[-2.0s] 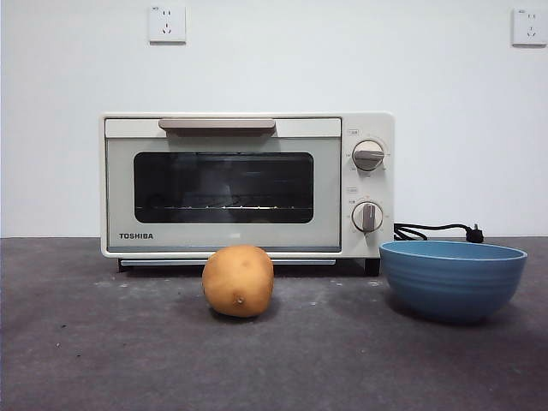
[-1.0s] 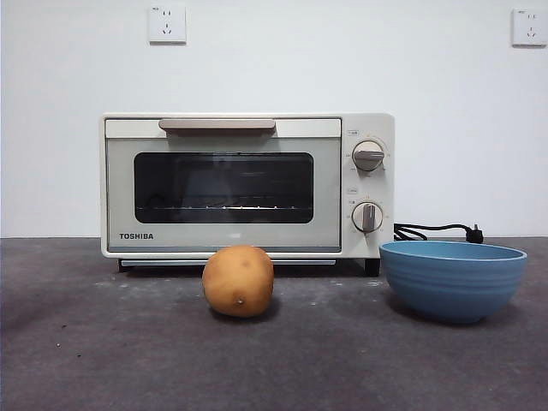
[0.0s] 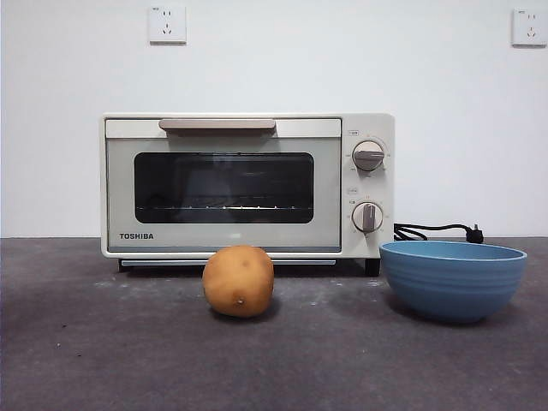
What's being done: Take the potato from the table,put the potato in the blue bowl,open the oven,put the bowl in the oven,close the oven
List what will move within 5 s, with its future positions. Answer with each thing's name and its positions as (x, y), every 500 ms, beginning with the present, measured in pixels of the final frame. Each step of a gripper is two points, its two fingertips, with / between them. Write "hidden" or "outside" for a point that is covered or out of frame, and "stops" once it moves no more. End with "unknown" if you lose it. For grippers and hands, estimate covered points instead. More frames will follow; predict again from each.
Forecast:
orange-brown potato: (238, 281) (238, 281) (238, 281) (238, 281) (238, 281) (240, 266) (301, 239) (434, 222) (446, 269) (448, 273) (448, 273)
right gripper: outside outside (371, 0)/(434, 9) (254, 48)/(330, 122) (198, 229)/(287, 250) (200, 262)/(281, 273) (271, 234)/(337, 239) (404, 219)/(471, 217) (417, 262)/(478, 260) (403, 236)/(487, 241) (419, 58)/(501, 110)

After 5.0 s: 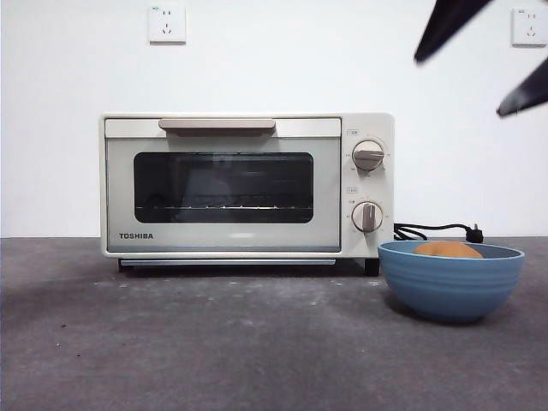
orange-brown potato: (448, 273) (448, 273) (448, 273) (448, 273) (448, 273) (448, 273) (448, 273) (448, 273) (449, 273) hidden (265, 158)
blue bowl: (451, 281) (451, 281) (451, 281) (451, 281) (451, 281) (451, 281) (451, 281) (452, 281) (453, 281) (436, 250) (329, 190)
oven door with window and handle: (223, 185) (223, 185) (223, 185) (223, 185) (222, 184) (204, 218) (199, 268) stops
left gripper: outside (163, 77)/(167, 72) (189, 101)/(192, 97) (199, 120)/(204, 116) (201, 121)/(205, 117) (186, 216)/(193, 212) (182, 209)/(190, 205) outside outside outside outside
right gripper: (417, 61)/(499, 113) (471, 0)/(539, 50) (480, 0)/(545, 43) (481, 0)/(546, 44) (481, 0)/(546, 45) outside (500, 62)/(546, 105) (511, 179)/(542, 198) (509, 242)/(526, 246) (493, 236)/(503, 236) (382, 178)/(390, 180)

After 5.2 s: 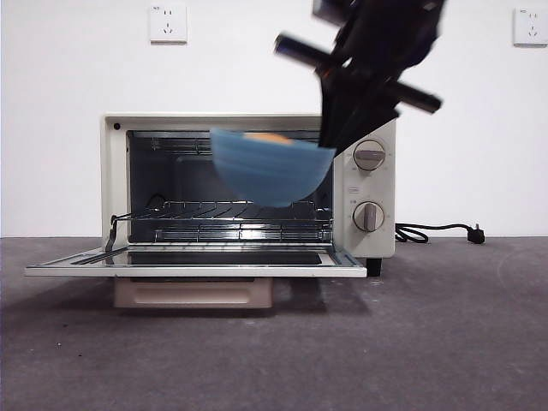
orange-brown potato: (265, 158) (251, 179) (265, 179) (271, 183) stops
blue bowl: (271, 167) (255, 185) (269, 183) (272, 187) stops
left gripper: outside outside outside outside outside outside outside (43, 112)/(48, 108) (25, 219)/(31, 215) (36, 277)/(41, 272) (57, 296)/(63, 290)
right gripper: (322, 156)/(329, 158) (298, 177)/(303, 178) (313, 176)/(318, 177) (309, 172)/(327, 178) (316, 144)/(341, 151) (334, 102)/(360, 109) (370, 0)/(398, 8) outside outside outside outside

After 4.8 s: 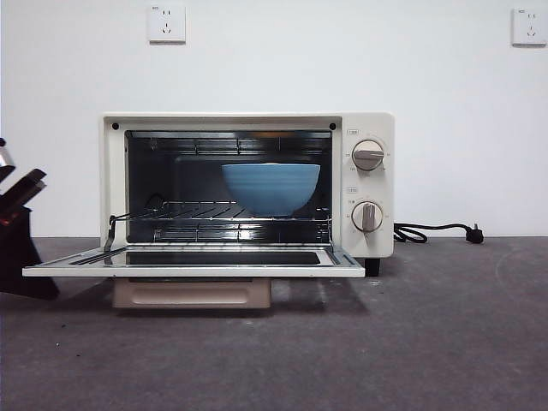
blue bowl: (271, 189) (273, 187) (275, 177) (275, 180) stops
oven door with window and handle: (199, 270) (200, 265) (207, 222) (218, 199) (224, 185) stops
left gripper: (53, 299)/(59, 294) (62, 291)/(67, 285) (84, 251)/(88, 246) (102, 196)/(105, 191) (113, 143)/(116, 138) (101, 90)/(104, 86) outside outside outside outside outside

